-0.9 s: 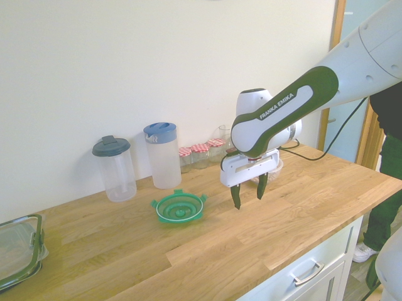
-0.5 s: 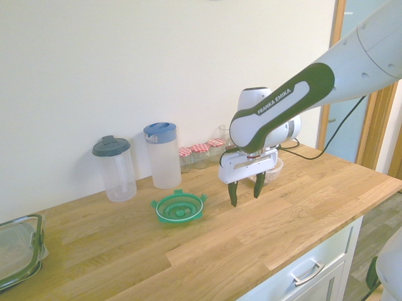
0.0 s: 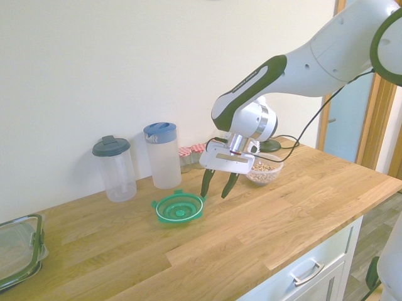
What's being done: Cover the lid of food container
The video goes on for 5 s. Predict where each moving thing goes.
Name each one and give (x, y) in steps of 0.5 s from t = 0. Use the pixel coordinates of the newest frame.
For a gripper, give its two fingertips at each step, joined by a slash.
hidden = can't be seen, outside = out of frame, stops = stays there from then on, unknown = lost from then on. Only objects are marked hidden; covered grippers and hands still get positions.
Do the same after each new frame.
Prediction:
green round lid: (180, 208) (180, 208) (178, 209) (177, 210) (176, 210) (175, 210) (172, 198) (195, 162) (229, 142) (260, 128) (276, 123)
robot gripper: (203, 198)/(223, 198) (188, 198)/(207, 201) (173, 201)/(197, 204) (177, 204)/(195, 205) (180, 206)/(194, 206) (183, 209)/(192, 207) (182, 196)/(187, 194) (204, 156)/(209, 154) (234, 132)/(238, 130) (262, 117)/(265, 115) (270, 114)/(273, 111)

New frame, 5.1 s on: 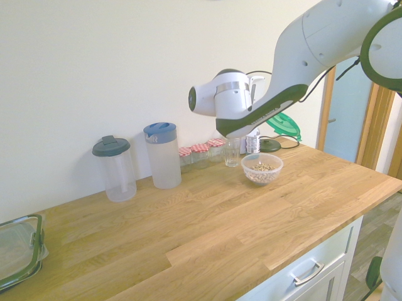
green round lid: (278, 124) (277, 136) (272, 140) (267, 143) (263, 147) (264, 146) (265, 149) (264, 152) (259, 157) (258, 162) (258, 164)
robot gripper: (270, 115)/(272, 112) (267, 130)/(269, 127) (262, 137)/(263, 134) (257, 141)/(258, 138) (253, 145)/(254, 142) (253, 145)/(254, 142) (254, 148)/(256, 145) (252, 154)/(256, 143) (249, 161)/(254, 139) (242, 169)/(249, 145) (231, 172)/(243, 153)

